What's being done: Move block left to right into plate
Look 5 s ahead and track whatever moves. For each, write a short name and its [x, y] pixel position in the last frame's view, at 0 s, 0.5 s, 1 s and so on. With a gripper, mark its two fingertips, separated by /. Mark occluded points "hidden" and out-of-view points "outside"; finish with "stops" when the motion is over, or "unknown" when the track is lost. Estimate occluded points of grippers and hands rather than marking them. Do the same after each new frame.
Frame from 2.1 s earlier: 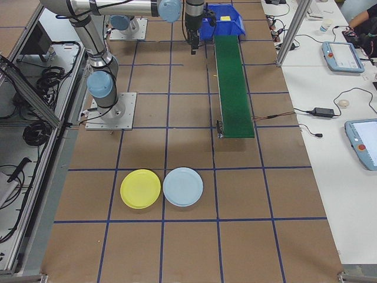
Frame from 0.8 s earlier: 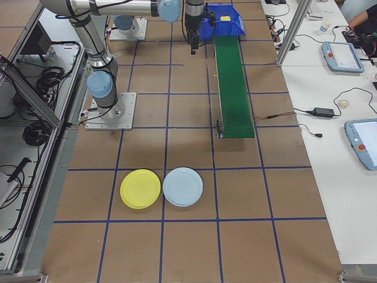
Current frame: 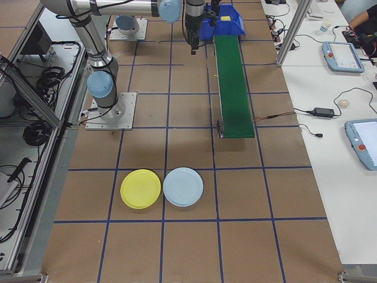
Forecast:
purple block: hidden hidden hidden hidden [223, 20] [225, 33] [227, 40] hidden hidden hidden hidden
robot's left gripper: [214, 14]/[216, 20] [213, 23]/[213, 26] [215, 17]/[216, 20] [222, 6]/[223, 9] [227, 20]/[227, 23] [231, 30]/[231, 37] [230, 28]/[231, 36] [231, 12]/[233, 19] [229, 11]/[232, 18] [227, 16]/[230, 23] [226, 23]/[227, 26]
robot's right gripper: [190, 43]/[193, 55] [190, 43]/[193, 55] [190, 43]/[193, 55] [190, 44]/[194, 55] [190, 43]/[194, 55] [191, 44]/[195, 55] [208, 47]/[212, 60] [222, 50]/[225, 64] [229, 56]/[232, 70] stops

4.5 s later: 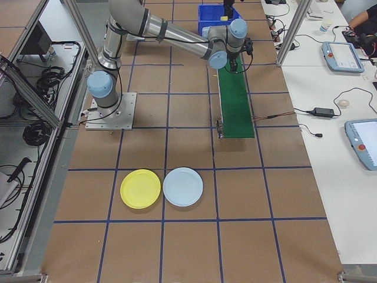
purple block: hidden hidden hidden [231, 62] [231, 65] [232, 68] [232, 71] [234, 78] [241, 97] [211, 147] [189, 177]
yellow block: [225, 19] [226, 18] [228, 16] [226, 12] [227, 17] hidden hidden hidden [224, 37] [224, 40] [225, 43]
robot's left gripper: [227, 16]/[230, 23] [226, 23]/[227, 26] [229, 12]/[230, 16] [227, 6]/[228, 9] [227, 18]/[227, 21] [228, 25]/[228, 29] [229, 31]/[229, 35] [227, 33]/[228, 38] [224, 33]/[225, 41] [221, 16]/[222, 25] outside/[208, 1]
robot's right gripper: [229, 57]/[232, 70] [228, 57]/[231, 71] [230, 57]/[231, 71] [230, 57]/[230, 71] [230, 57]/[230, 71] [230, 57]/[230, 71] [230, 63]/[230, 71] [235, 74]/[236, 80] [240, 97]/[244, 102] [215, 152]/[220, 158] [174, 174]/[180, 191]

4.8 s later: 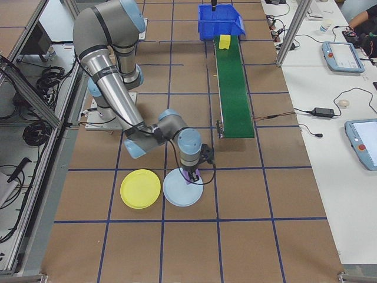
purple block: [191, 176] [186, 180] [180, 183] [174, 187] stops
yellow block: [224, 42] [225, 45] [226, 48] [226, 52] hidden hidden [227, 65] [228, 68] [228, 72] [228, 76] [229, 79]
robot's left gripper: [214, 3]/[214, 11] outside outside outside stops
robot's right gripper: [187, 170]/[192, 180] [171, 176]/[176, 194] [190, 158]/[195, 173] [218, 120]/[225, 134] [230, 94]/[235, 108] [233, 80]/[235, 95] [238, 77]/[239, 92] [238, 75]/[238, 90] [234, 74]/[234, 89] stops

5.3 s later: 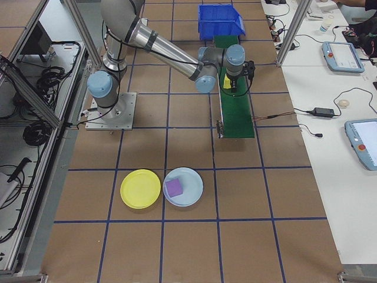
yellow block: [229, 82] [230, 87] [231, 92] [222, 106] [202, 131] [182, 156] [162, 177] [146, 187] [143, 191] stops
robot's right gripper: [233, 74]/[234, 90] [233, 77]/[233, 90] [232, 90]/[233, 93] [231, 98]/[232, 100] [213, 129]/[215, 132] [186, 161]/[188, 164] [159, 175]/[160, 179] [139, 176]/[140, 192] [138, 173]/[140, 192] [154, 165]/[157, 184] [181, 137]/[185, 154]

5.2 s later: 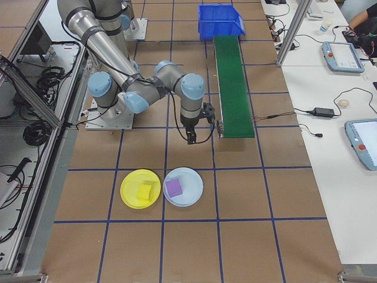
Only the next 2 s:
robot's right gripper: [187, 125]/[191, 142] [198, 86]/[200, 100] [197, 56]/[198, 68] [193, 46]/[193, 57] [192, 46]/[193, 57]

